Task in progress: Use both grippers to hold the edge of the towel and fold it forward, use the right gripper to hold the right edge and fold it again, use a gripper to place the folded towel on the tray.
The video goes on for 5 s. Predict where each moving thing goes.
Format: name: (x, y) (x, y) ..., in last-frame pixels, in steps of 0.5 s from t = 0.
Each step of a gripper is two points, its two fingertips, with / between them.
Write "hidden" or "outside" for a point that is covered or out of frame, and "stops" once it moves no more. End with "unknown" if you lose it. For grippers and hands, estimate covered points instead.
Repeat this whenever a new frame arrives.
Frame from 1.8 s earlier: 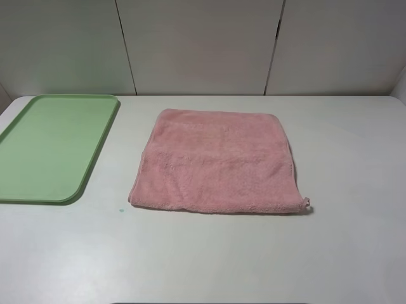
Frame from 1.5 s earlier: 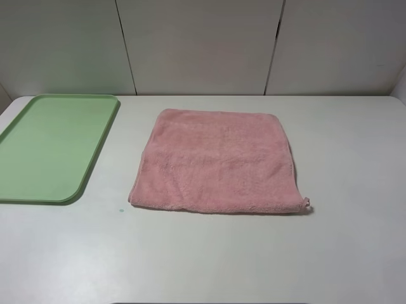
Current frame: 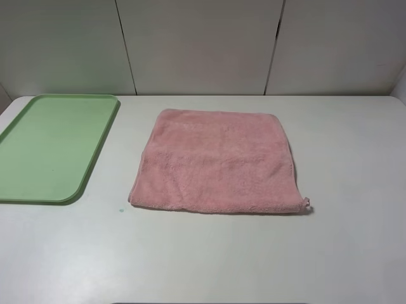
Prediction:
left gripper: outside (27, 122)/(40, 199) (64, 127)/(71, 197) (110, 135)/(109, 194) (133, 147)/(121, 203) (144, 164)/(125, 216) (149, 168)/(126, 218) (152, 170)/(128, 218) stops
right gripper: outside (405, 117)/(372, 170) (386, 124)/(361, 177) (362, 133)/(348, 185) (349, 141)/(336, 188) (343, 143)/(330, 187) (342, 142)/(328, 185) (341, 141)/(328, 184) (333, 144)/(322, 188) (314, 155)/(307, 199) (294, 165)/(292, 209)

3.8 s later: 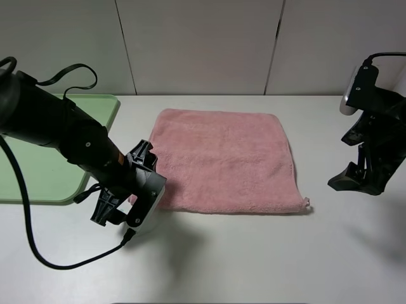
left gripper: (154, 171)/(128, 217) (154, 171)/(128, 217) (154, 171)/(128, 217) (154, 171)/(128, 217) (154, 171)/(128, 217) (154, 171)/(128, 217) (154, 171)/(128, 217) (152, 174)/(129, 215) (147, 183)/(133, 209) (144, 189)/(135, 205) (140, 194)/(138, 199)
right gripper: (341, 140)/(328, 184) (321, 150)/(313, 194) (302, 161)/(298, 205) (282, 171)/(283, 216) (281, 175)/(282, 218) (283, 178)/(282, 220) (286, 181)/(284, 222) (289, 181)/(284, 222) (290, 182)/(284, 219) (291, 188)/(287, 208) (293, 193)/(289, 198)

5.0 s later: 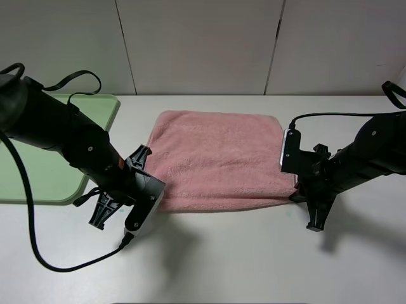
pink towel: (217, 162) (217, 161) (218, 160) (223, 161) (227, 166) (226, 170) (226, 172) (224, 176) (216, 177) stops
left gripper: (140, 195)/(138, 200) (139, 187)/(137, 192) (138, 179)/(137, 184) (138, 174)/(136, 179) (138, 173)/(136, 178) (120, 158)/(119, 163) (117, 161)/(116, 166) (128, 163)/(127, 168) (128, 152)/(126, 156) (132, 146)/(130, 150) (140, 143)/(138, 148)
right gripper: (292, 193)/(289, 198) (294, 190)/(291, 195) (295, 187)/(293, 191) (306, 182)/(303, 186) (320, 180)/(316, 185) (327, 180)/(324, 184) (329, 184)/(325, 188) (322, 178)/(319, 183) (303, 165)/(300, 170) (290, 156)/(287, 161) (286, 151)/(284, 155)

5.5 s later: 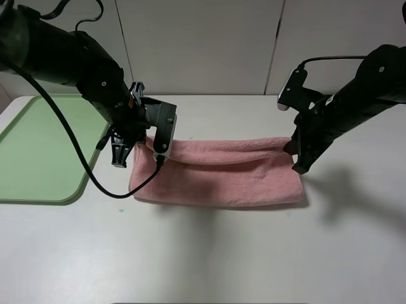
left gripper: (146, 138)/(145, 143) (153, 127)/(146, 148) (159, 117)/(154, 154) (159, 118)/(153, 155) (162, 115)/(157, 152) (151, 116)/(148, 158) (109, 64)/(117, 122) (26, 18)/(65, 111) outside outside outside
right gripper: (286, 145)/(284, 149) (287, 136)/(277, 150) (292, 126)/(275, 147) (292, 126)/(275, 147) (292, 126)/(275, 146) (292, 124)/(274, 144) stops

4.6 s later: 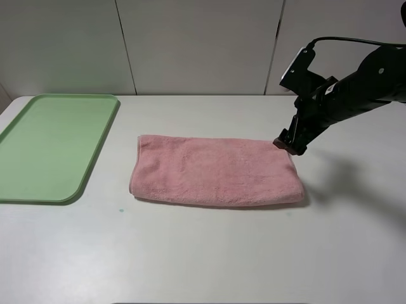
pink towel: (216, 172) (216, 172) (216, 172) (216, 172) (216, 172) (216, 172) (216, 172) (219, 172) (225, 172) (233, 172) (251, 173)
right gripper: (292, 123)/(273, 143) (292, 123)/(273, 142) (292, 123)/(273, 142) (288, 126)/(271, 138) (278, 133)/(266, 127) (282, 150)/(272, 146) (284, 169)/(274, 164) (285, 175)/(272, 166) (286, 172)/(270, 158) (293, 171)/(277, 155) (314, 165)/(297, 148)

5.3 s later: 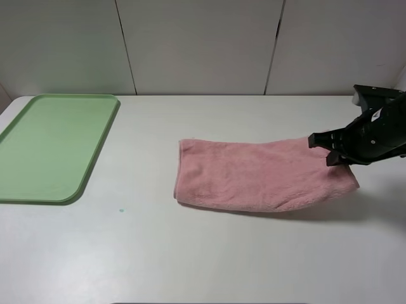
pink towel: (263, 174) (283, 171) (292, 175) (274, 173) (257, 171) (248, 171) (246, 174) (243, 176) stops
right gripper: (327, 161)/(310, 144) (343, 149)/(324, 128) (350, 153)/(327, 132) (312, 142)/(290, 120) (275, 131)/(252, 108) (249, 130)/(230, 107) (232, 136)/(219, 114) (215, 142)/(207, 121) (211, 143)/(205, 128) (216, 134)/(211, 124) (228, 118)/(223, 113)

